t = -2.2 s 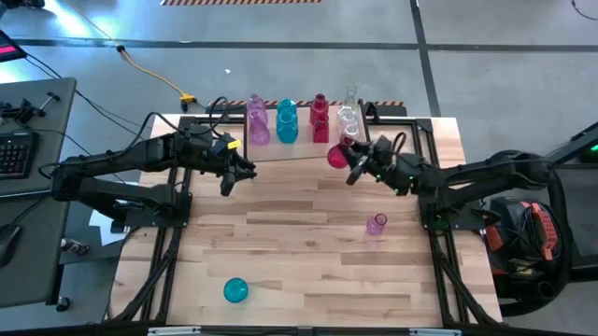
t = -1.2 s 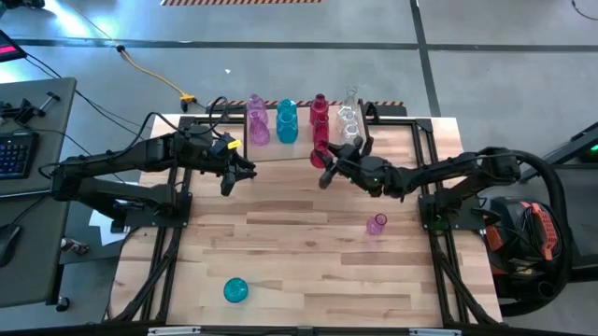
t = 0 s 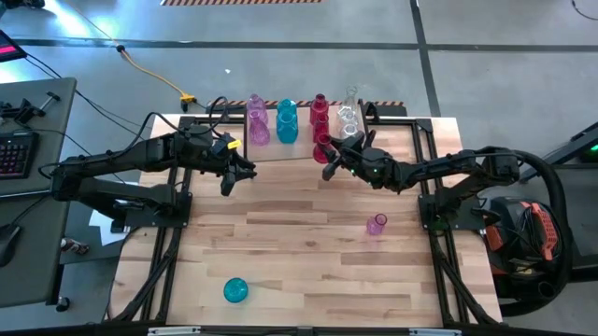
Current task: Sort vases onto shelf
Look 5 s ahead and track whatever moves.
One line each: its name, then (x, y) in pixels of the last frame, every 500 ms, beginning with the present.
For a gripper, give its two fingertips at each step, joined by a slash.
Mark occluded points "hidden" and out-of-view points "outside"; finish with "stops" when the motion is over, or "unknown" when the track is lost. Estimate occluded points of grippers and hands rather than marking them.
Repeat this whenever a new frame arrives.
robot's right gripper: (318, 143)/(322, 139) (319, 141)/(324, 137) (319, 142)/(324, 138) (317, 141)/(324, 137) (320, 137)/(327, 135) (319, 134)/(326, 132) (318, 133)/(325, 131) stops

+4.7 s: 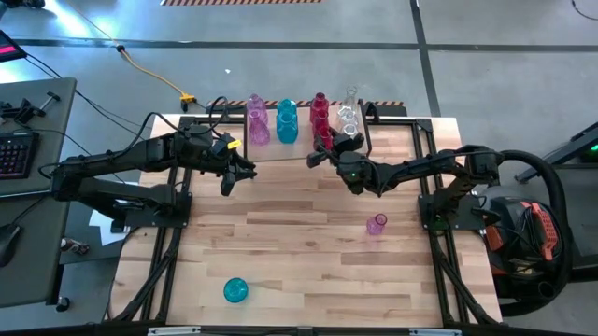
robot's right gripper: (316, 132)/(328, 128) (316, 131)/(327, 127) (315, 130)/(327, 126) (314, 129)/(326, 125) (316, 126)/(328, 123) (327, 113)/(339, 107) (335, 131)/(345, 127) (340, 128)/(347, 128) (340, 132)/(347, 132) stops

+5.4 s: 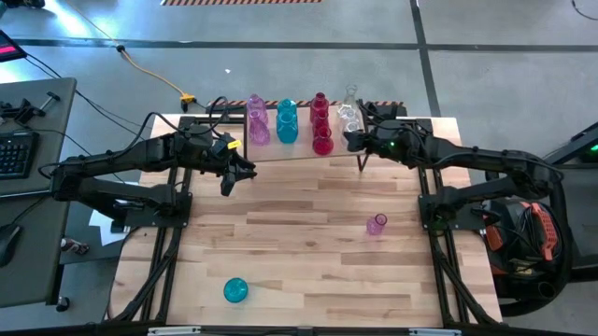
robot's right gripper: (344, 133)/(351, 133) (349, 135)/(355, 132) (364, 158)/(366, 149) (369, 182)/(370, 171) (369, 188)/(370, 178) stops

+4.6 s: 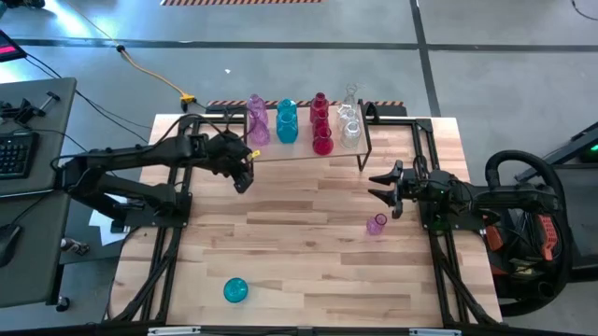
robot's left gripper: (249, 170)/(253, 175) (247, 163)/(251, 168) (247, 159)/(251, 164) (248, 156)/(252, 161) (247, 154)/(251, 159) (246, 170)/(250, 174) (242, 194)/(246, 199) (234, 224)/(237, 229) (223, 258)/(225, 265) (234, 273)/(234, 280) (233, 279)/(233, 287)

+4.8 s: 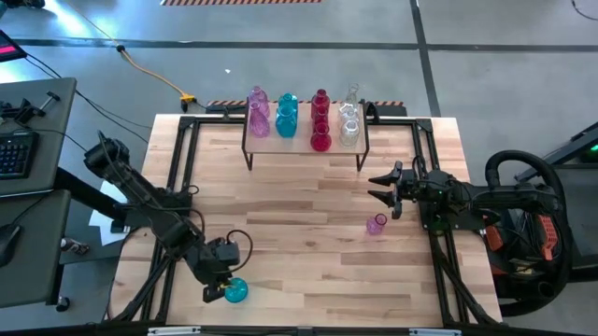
teal glass vase: (235, 290) (235, 290) (236, 291) (236, 290) (236, 290) (237, 285) (239, 280) (244, 269) (251, 252) (258, 229) (266, 201)
robot's left gripper: (232, 278)/(232, 285) (234, 283)/(234, 291) (235, 283)/(236, 291) (236, 281)/(236, 289) (235, 286)/(235, 288) (234, 287)/(234, 287) (237, 281)/(237, 281) (243, 269)/(243, 269) (250, 250)/(250, 250) (257, 228)/(257, 228) (267, 199)/(267, 199)

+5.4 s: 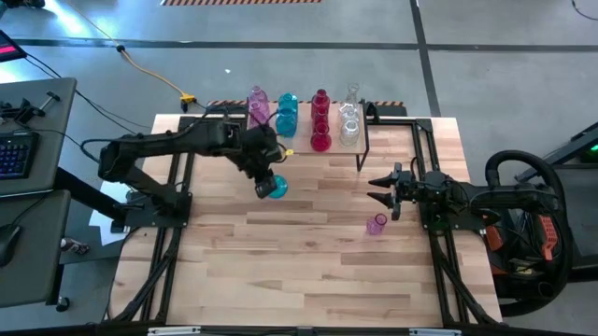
teal glass vase: (275, 185) (279, 164) (286, 151) (286, 142) stops
robot's left gripper: (274, 183)/(274, 183) (279, 163)/(279, 163) (285, 150)/(285, 150) (285, 141)/(285, 141) (283, 134)/(283, 134) stops

